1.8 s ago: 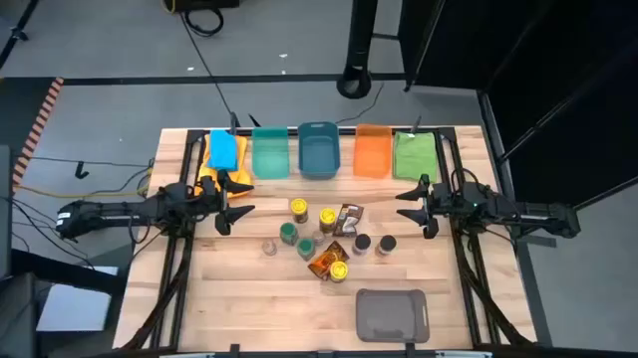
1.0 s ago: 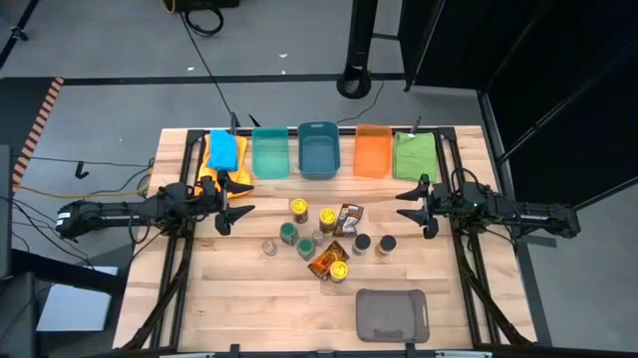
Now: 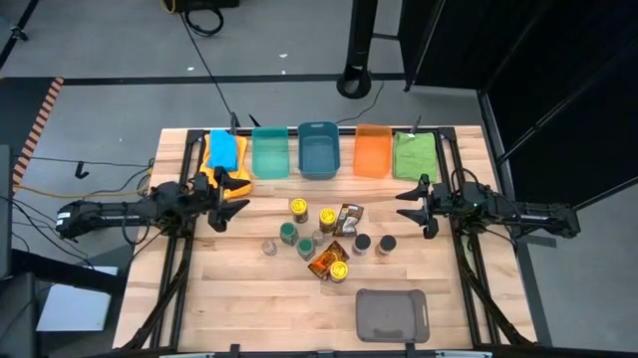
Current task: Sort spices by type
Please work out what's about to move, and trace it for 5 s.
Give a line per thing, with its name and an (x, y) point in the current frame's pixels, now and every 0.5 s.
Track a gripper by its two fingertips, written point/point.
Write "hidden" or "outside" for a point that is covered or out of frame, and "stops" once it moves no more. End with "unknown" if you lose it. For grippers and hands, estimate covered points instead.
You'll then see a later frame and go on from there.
robot's left gripper: (250, 183)/(249, 201) (246, 175)/(245, 188) (231, 157)/(227, 169) (226, 152)/(222, 166) (232, 154)/(231, 168) (235, 157)/(235, 170) stops
robot's right gripper: (396, 211)/(395, 197) (407, 188)/(406, 176) (454, 152)/(452, 138) (381, 216)/(378, 202) (388, 236)/(389, 222) (384, 245)/(387, 225) (380, 252)/(384, 228) (383, 254)/(387, 230) (384, 247)/(386, 235) (382, 228)/(385, 215) (381, 166)/(388, 156)

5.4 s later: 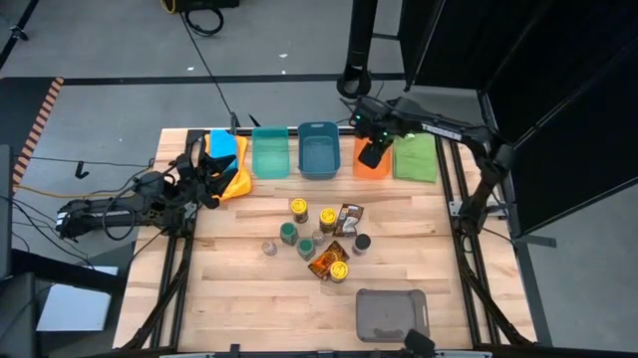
black-capped orange spice bottle: hidden hidden hidden (367, 154) (367, 153) (368, 152) hidden (339, 101) (320, 124) (301, 152) (290, 174)
robot's left gripper: (236, 157)/(237, 170) (236, 157)/(238, 170) (238, 159)/(240, 172) (237, 158)/(240, 170) (239, 159)/(242, 172) (240, 161)/(244, 174) (240, 161)/(245, 174) (238, 159)/(241, 172) (259, 170)/(254, 183) (282, 167)/(281, 183) (297, 163)/(295, 181)
robot's right gripper: (371, 153)/(377, 143) (370, 158)/(378, 143) (364, 148)/(375, 133) (359, 148)/(374, 145) (356, 160)/(372, 159) (360, 159)/(373, 159) (359, 153)/(370, 152) (355, 124)/(366, 122) (315, 146)/(322, 136) (302, 173)/(306, 161) (296, 191)/(299, 178)

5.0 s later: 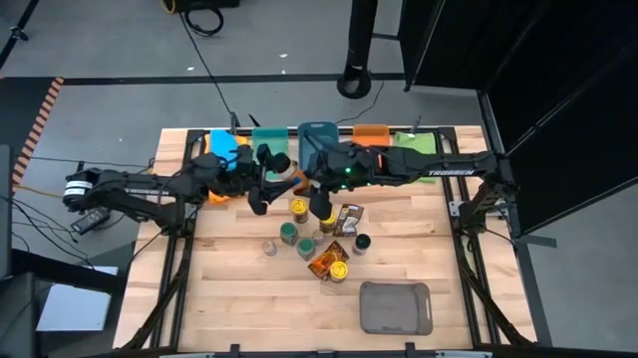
black-capped orange spice bottle: (290, 174) (287, 172) (285, 163) (286, 159) (286, 158) (286, 159) (288, 161) (289, 163) stops
robot's left gripper: (297, 163)/(295, 181) (299, 159)/(297, 178) (297, 157)/(296, 176) (298, 155)/(298, 170) (298, 157)/(297, 168) (299, 158)/(298, 170) (300, 160)/(299, 172) (300, 161)/(300, 173) (301, 162)/(300, 174) stops
robot's right gripper: (296, 191)/(299, 178) (292, 190)/(295, 176) (289, 181)/(293, 168) (290, 178)/(293, 165) (290, 179)/(294, 162) (306, 158)/(311, 138) (296, 151)/(301, 126) (289, 157)/(294, 131) (285, 160)/(290, 135) (281, 163)/(286, 139) (281, 160)/(286, 140)

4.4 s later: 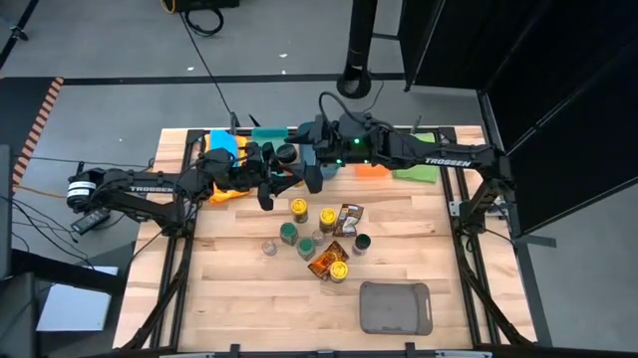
black-capped orange spice bottle: (291, 165) (292, 165) (292, 165) (293, 163) (302, 149) hidden hidden hidden hidden hidden hidden
robot's left gripper: (301, 165)/(302, 176) (302, 167)/(302, 178) (302, 168)/(302, 179) (302, 165)/(302, 179) (301, 164)/(303, 185) (298, 160)/(304, 180) (284, 143)/(289, 164) (275, 134)/(282, 154) stops
robot's right gripper: (280, 164)/(286, 140) (281, 160)/(286, 139) (282, 160)/(285, 144) (282, 158)/(285, 145) (285, 148)/(290, 135) (330, 97)/(339, 85) (358, 92)/(368, 84) (366, 109)/(377, 106) (370, 112)/(382, 111) (379, 123)/(391, 124) (373, 129)/(385, 129)

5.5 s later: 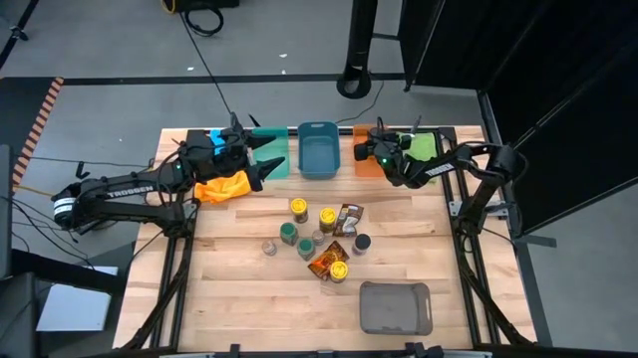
robot's right gripper: (369, 133)/(381, 131) (365, 138)/(379, 134) (361, 136)/(378, 131) (357, 134)/(370, 124) (347, 207)/(354, 194) (344, 229)/(352, 214) (356, 244)/(363, 229) (358, 239)/(367, 224) (354, 249)/(361, 234) (350, 248)/(359, 234) (351, 241)/(358, 231)

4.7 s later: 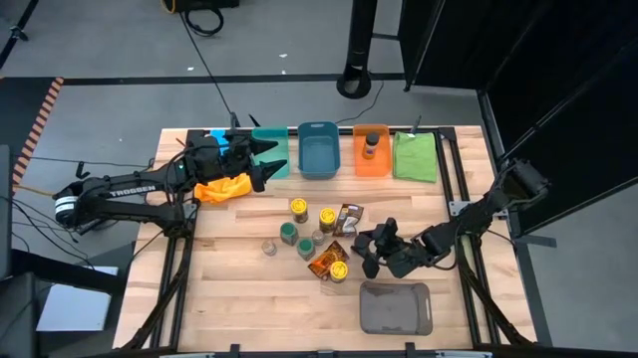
black-capped dark red spice bottle: (361, 245) (359, 233) (377, 176) hidden hidden hidden hidden (369, 156) stops
robot's right gripper: (351, 247)/(359, 234) (350, 230)/(358, 221) (369, 169)/(381, 161) (371, 152)/(383, 146) (366, 150)/(378, 146) (364, 147)/(377, 145) (365, 145)/(379, 143) (362, 142)/(376, 139) (360, 157)/(366, 146) (344, 237)/(342, 220) (331, 276)/(327, 252)

